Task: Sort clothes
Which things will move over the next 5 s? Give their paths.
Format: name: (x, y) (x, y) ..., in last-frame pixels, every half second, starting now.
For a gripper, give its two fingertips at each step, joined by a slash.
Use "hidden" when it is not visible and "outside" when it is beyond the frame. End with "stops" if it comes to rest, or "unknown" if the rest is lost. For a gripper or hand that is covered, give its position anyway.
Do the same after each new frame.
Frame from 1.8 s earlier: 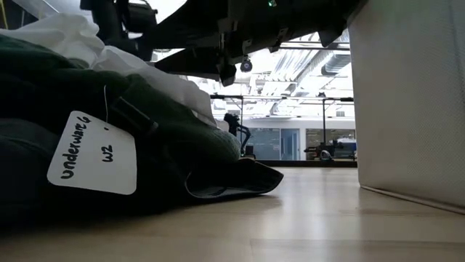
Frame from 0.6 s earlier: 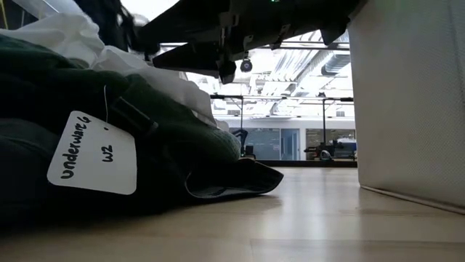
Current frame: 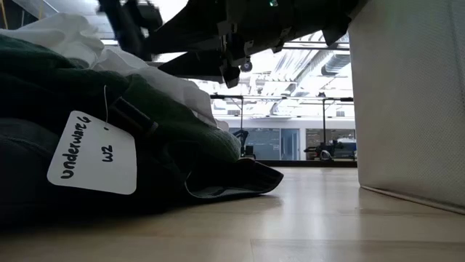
white garment: (105, 76) (105, 76) (105, 76) (105, 76) (105, 76) (104, 78) (112, 75) (133, 57) (113, 33) (127, 25) (118, 47)
green knit garment: (113, 102) (113, 102) (113, 102) (113, 102) (113, 102) (112, 101) (117, 98) (131, 93) stops
black underwear with tag: (124, 154) (124, 154) (124, 154) (124, 154) (124, 154) (124, 154) (129, 154) (142, 154) stops
left gripper: (163, 84)/(150, 89) (131, 72)/(112, 77) (99, 61)/(74, 65) (77, 52)/(46, 55) (74, 55)/(43, 58) (65, 77)/(44, 80) (47, 95)/(40, 96) outside outside outside outside
right gripper: (142, 46)/(158, 68) (141, 42)/(156, 65) (139, 38)/(155, 62) (138, 36)/(154, 60) (138, 36)/(154, 60) (138, 36)/(154, 60) (138, 35)/(156, 58) (141, 32)/(163, 52) (179, 17)/(193, 33) (193, 7)/(204, 25) (194, 11)/(205, 29)

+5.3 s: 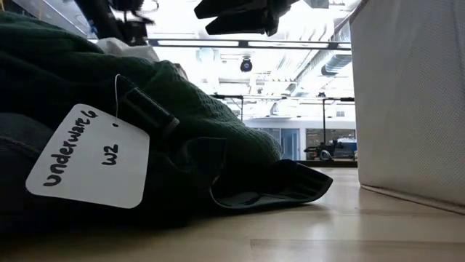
white garment: (127, 73) hidden hidden hidden hidden (138, 76) hidden hidden hidden hidden hidden
green knit garment: (131, 93) (131, 93) (131, 93) (131, 93) (131, 93) (131, 93) (137, 85) (144, 84) hidden hidden hidden
dark grey trousers: (35, 167) (35, 167) (35, 167) (35, 167) (35, 167) (35, 167) (35, 167) (43, 166) stops
left gripper: (136, 73)/(129, 75) (156, 82)/(142, 86) (154, 92)/(142, 96) (153, 102)/(142, 106) (147, 88)/(142, 91) (143, 36)/(139, 38) (123, 55)/(113, 58) (123, 64)/(112, 68) (116, 78)/(108, 80) (127, 81)/(119, 83) (151, 77)/(141, 79)
right gripper: (194, 12)/(206, 29) (194, 12)/(206, 29) (195, 11)/(206, 29) (196, 11)/(207, 29) (189, 16)/(198, 36) (171, 30)/(176, 53) (152, 103)/(168, 115) (155, 101)/(164, 107) outside outside outside

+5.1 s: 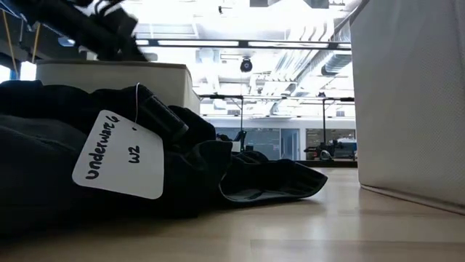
black underwear with tag: (145, 151) (145, 151) (145, 151) (145, 151) (145, 151) (145, 151) (153, 149) (185, 87) (202, 40) (209, 58) (200, 47)
dark grey trousers: (45, 166) (45, 166) (45, 166) (45, 166) (45, 166) (45, 166) (48, 166) (57, 160) stops
beige fabric bin: (413, 100) (411, 101) (404, 103) stops
left gripper: (155, 76)/(145, 79) (167, 1)/(156, 4) outside outside (145, 15)/(141, 20) (145, 60)/(138, 67) (109, 120)/(94, 124) (149, 7)/(142, 11) outside outside outside

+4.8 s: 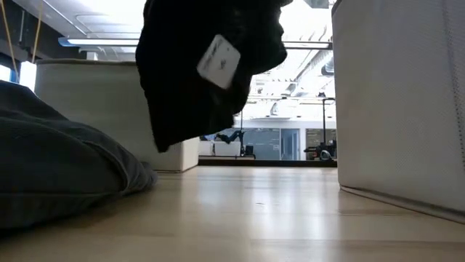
black underwear with tag: (203, 55) (195, 36) (251, 4) hidden hidden hidden hidden hidden hidden hidden hidden
beige fabric bin: (403, 103) (403, 103) (403, 103) (403, 103) (403, 103) (403, 103) (405, 103) (405, 104) (397, 107) (390, 110) (383, 112)

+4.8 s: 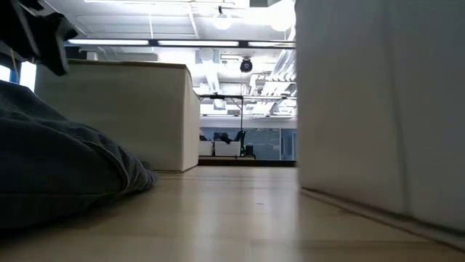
dark grey trousers: (57, 160) (60, 157) (64, 154) (85, 127) (133, 96) (137, 65) (115, 40) (137, 59) hidden hidden hidden
beige fabric bin: (385, 111) (380, 113) (375, 116) stops
left gripper: (64, 74)/(35, 61) (68, 102)/(40, 96) (71, 131)/(45, 131) outside outside outside outside outside outside outside outside

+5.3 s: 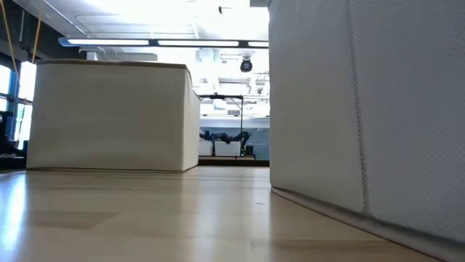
beige fabric bin: (373, 116) (372, 116) (369, 116) (369, 116) (373, 116) (373, 116) (374, 116) (372, 119) (372, 120) (385, 113) (402, 104)
left gripper: outside outside outside outside outside outside (185, 0)/(186, 3) (188, 0)/(192, 1) (216, 9)/(221, 27) (223, 7)/(229, 28) (223, 2)/(229, 22)

